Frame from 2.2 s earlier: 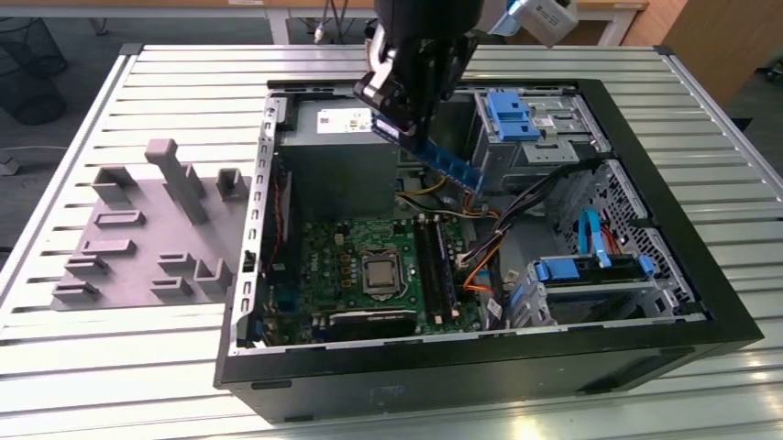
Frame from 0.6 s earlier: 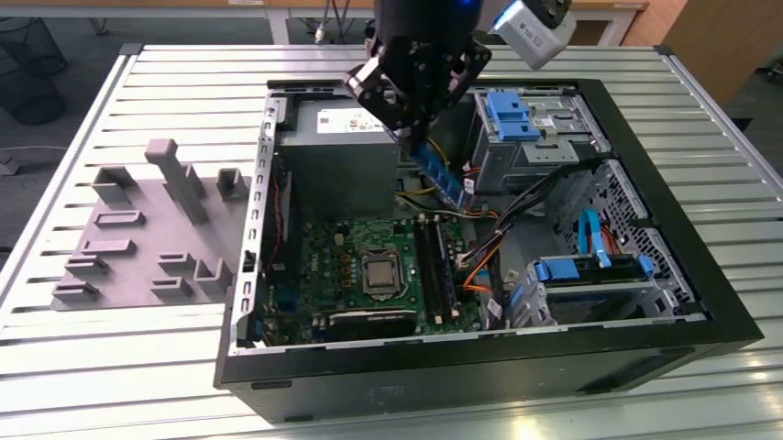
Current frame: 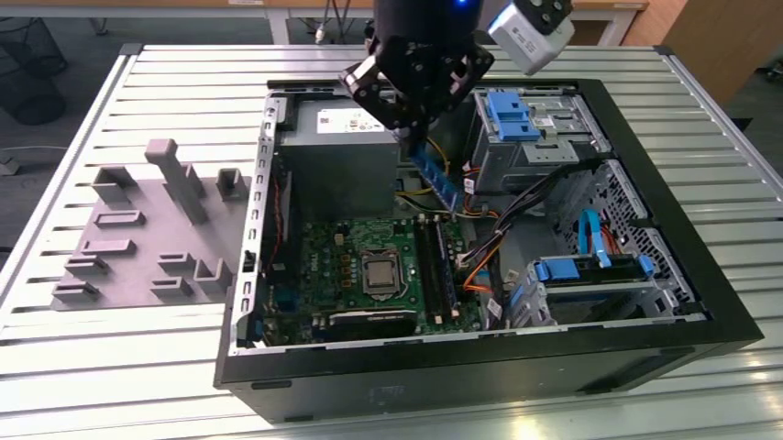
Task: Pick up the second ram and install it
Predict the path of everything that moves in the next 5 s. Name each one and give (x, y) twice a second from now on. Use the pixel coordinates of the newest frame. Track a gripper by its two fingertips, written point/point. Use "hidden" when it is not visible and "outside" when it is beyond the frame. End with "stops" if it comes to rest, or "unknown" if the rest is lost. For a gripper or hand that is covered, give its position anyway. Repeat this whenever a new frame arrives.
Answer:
blue RAM stick: (425, 165) (422, 168) (419, 169) (417, 170) (420, 172) (423, 174) (428, 177) (439, 183) (443, 188) stops
gripper: (412, 162)/(408, 163) (412, 163)/(408, 164) (412, 164)/(407, 165) (411, 165)/(407, 165) (411, 165)/(407, 165) (415, 168)/(411, 168) (423, 172)/(419, 173) (437, 177)/(433, 177) (440, 183)/(436, 183) stops

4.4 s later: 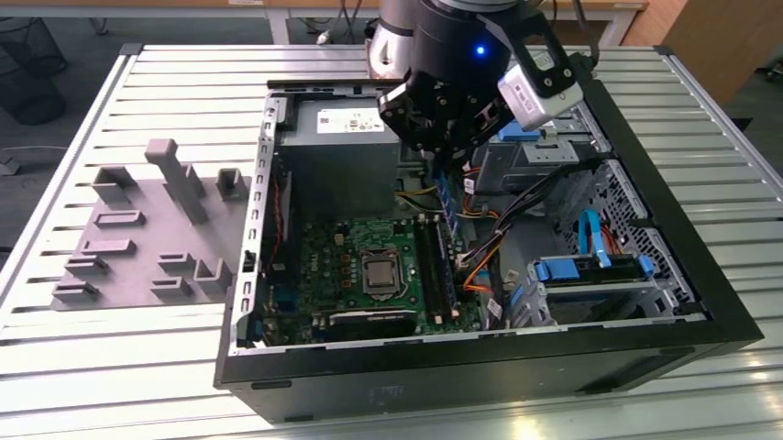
blue RAM stick: (444, 192) (444, 192) (444, 192) (444, 197) (444, 202) (444, 207) (443, 212) (441, 217) stops
gripper: (440, 183)/(436, 184) (440, 184)/(436, 184) (440, 184)/(436, 184) (440, 185)/(436, 186) (442, 191)/(438, 192) (441, 199)/(437, 199) (440, 205)/(436, 205) (439, 210)/(435, 210) stops

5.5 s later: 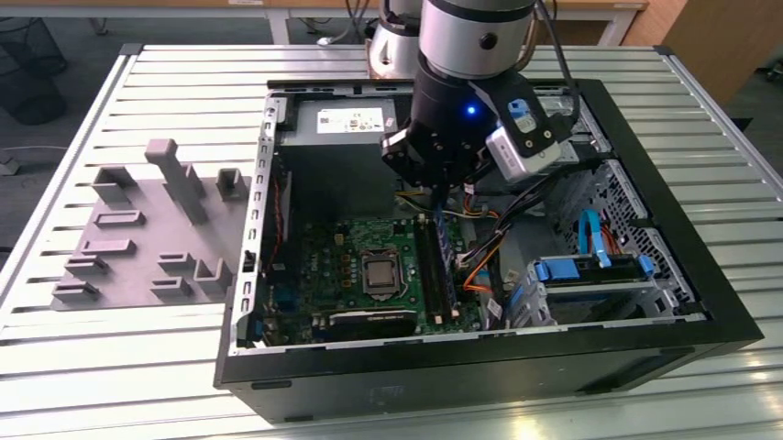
blue RAM stick: (440, 224) (440, 230) (439, 235) (438, 240) (437, 242) (437, 245) (436, 247) (436, 250) stops
gripper: (438, 215)/(435, 215) (438, 221)/(434, 221) (437, 227)/(434, 227) (436, 232)/(433, 232) (436, 236)/(432, 236) (436, 236)/(432, 236) (435, 239)/(431, 240) (434, 244)/(431, 244) (434, 246)/(430, 246) stops

